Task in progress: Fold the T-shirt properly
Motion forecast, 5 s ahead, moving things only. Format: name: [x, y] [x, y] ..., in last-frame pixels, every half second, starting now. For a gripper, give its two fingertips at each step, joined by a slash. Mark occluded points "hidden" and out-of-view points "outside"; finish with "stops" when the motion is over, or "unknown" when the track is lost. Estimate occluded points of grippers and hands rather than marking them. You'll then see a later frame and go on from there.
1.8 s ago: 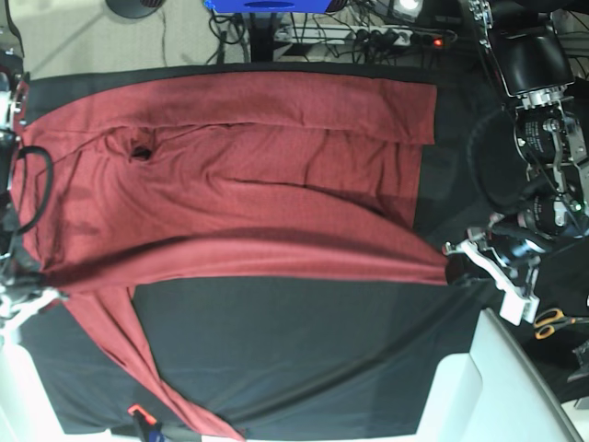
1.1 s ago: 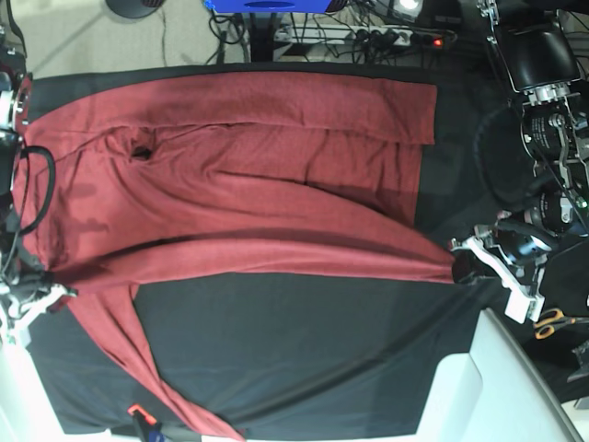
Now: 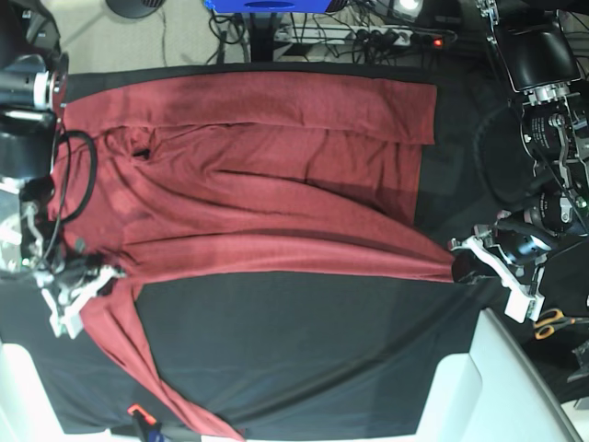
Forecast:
robot's left gripper: [460, 279]/[459, 279] [460, 278]/[459, 278] [459, 273]/[458, 273] [458, 273]/[458, 273] [458, 272]/[458, 272] [458, 272]/[458, 272] [458, 273]/[458, 273] [460, 292]/[460, 292] [453, 275]/[452, 275] [469, 266]/[469, 266] [467, 268]/[466, 268]
robot's right gripper: [107, 295]/[106, 295] [111, 310]/[89, 309] [60, 284]/[39, 287] [73, 268]/[52, 275] [80, 263]/[64, 267] [73, 267]/[70, 268] [63, 293]/[62, 293] [55, 295]/[54, 295] [69, 291]/[46, 294] [79, 284]/[56, 283] [64, 292]/[63, 292]

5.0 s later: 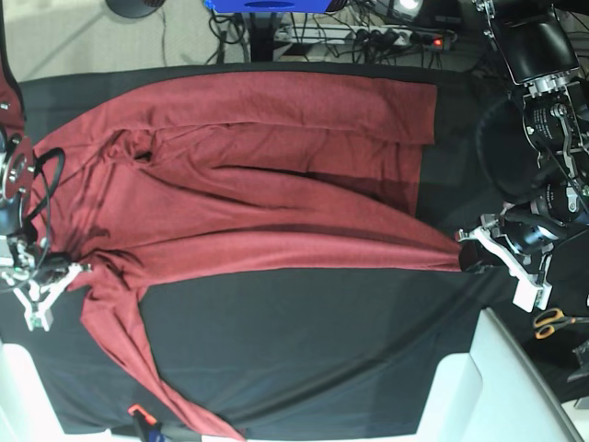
red long-sleeved T-shirt: [220, 192] [219, 193] [218, 193] [218, 192] [218, 192] [218, 192] [217, 191] [217, 191] [214, 189] [209, 185] [208, 184]
robot's right gripper: [64, 292]/[63, 292] [59, 305]/[58, 305] outside [8, 199]/[1, 181] [23, 157]/[18, 138] [43, 177]/[31, 150] [43, 173]/[36, 156] [40, 155]/[39, 154] [33, 142]/[33, 141] [18, 138]/[18, 137] [33, 130]/[33, 129]

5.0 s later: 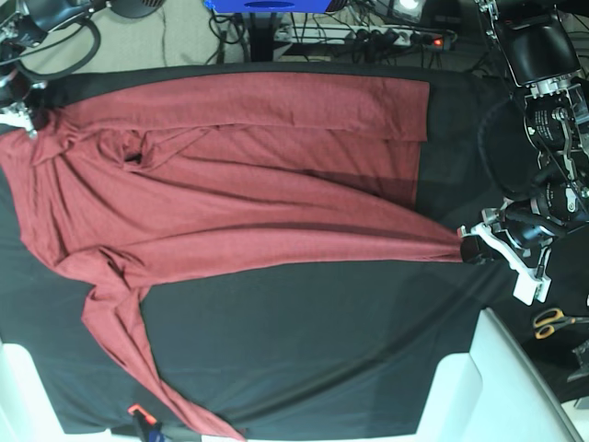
robot's left gripper: [468, 259]/[468, 259] [468, 259]/[468, 259] [468, 258]/[468, 258] [473, 257]/[472, 257] [477, 240]/[476, 240] stops
robot's right gripper: [33, 130]/[33, 129] [30, 134]/[24, 112] [0, 204]/outside [29, 276]/[9, 267] [35, 261]/[4, 254] [54, 260]/[23, 255] [35, 257]/[33, 257] [35, 266]/[22, 264] [38, 254]/[30, 252] [33, 246]/[32, 246] [29, 228]/[28, 228]

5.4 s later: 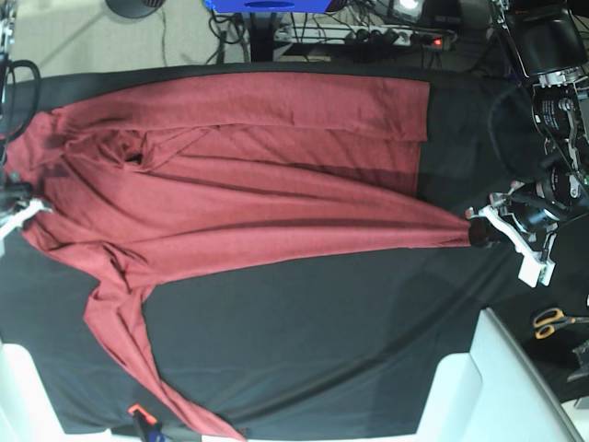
robot's left gripper: [476, 243]/[476, 243] [476, 243]/[475, 243] [477, 243]/[477, 243] [476, 243]/[476, 243] [476, 243]/[476, 243] [476, 243]/[476, 243] [478, 247]/[477, 247] [477, 245]/[477, 245] [479, 259]/[479, 259] [484, 277]/[483, 277] [478, 258]/[478, 258]
robot's right gripper: [27, 232]/[25, 231] [36, 271]/[10, 267] [53, 262]/[27, 258] [44, 252]/[41, 252] [42, 248]/[38, 248] [33, 274]/[9, 278] [55, 261]/[32, 266] [56, 260]/[55, 260] [44, 277]/[44, 277] [35, 274]/[34, 274] [32, 264]/[32, 264]

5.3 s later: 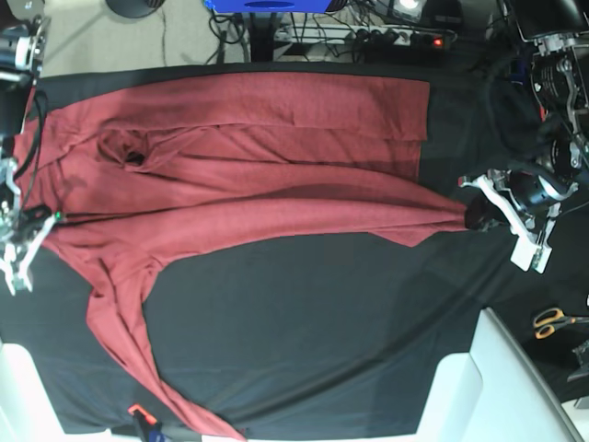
robot's left gripper: [472, 226]/[472, 226] [469, 195]/[469, 195] [459, 152]/[458, 151] [453, 132]/[453, 131] [449, 129]/[448, 129] [446, 136]/[446, 136] [423, 139]/[423, 139] [413, 130]/[412, 129] [428, 146]/[405, 138] [465, 172]/[419, 159] [514, 172]/[469, 164]
robot's right gripper: [32, 249]/[31, 250] [22, 218]/[21, 218] [23, 200]/[22, 200] [24, 197]/[23, 197] [8, 217]/outside [49, 271]/[33, 271] [52, 281]/[34, 279] [64, 263]/[46, 262] [77, 259]/[60, 257] [56, 263]/[55, 263] [71, 225]/[70, 225]

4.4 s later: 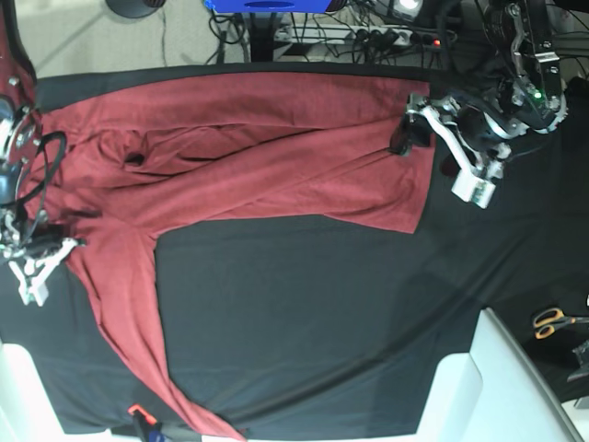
red long-sleeved T-shirt: [197, 171] [202, 168] [206, 162] [207, 162] [207, 162] [207, 162] [207, 162] [213, 161] [220, 159] [224, 157] [225, 157]
robot's left gripper: [446, 171]/[401, 155] [514, 173]/[469, 165] [513, 175]/[468, 168] [513, 175]/[469, 167] [512, 174]/[468, 167] [517, 166]/[474, 161] [539, 134]/[499, 132] [539, 135]/[499, 133] [536, 138]/[496, 136] stops
robot's right gripper: [65, 261]/[64, 261] [69, 237]/[68, 238] [103, 175]/[102, 176] [92, 155]/[91, 156] [90, 177]/[61, 186] [115, 274]/[92, 279] [138, 276]/[116, 275] [129, 249]/[127, 249] [181, 194]/[179, 195] [227, 145]/[226, 147] [206, 221]/[168, 248]

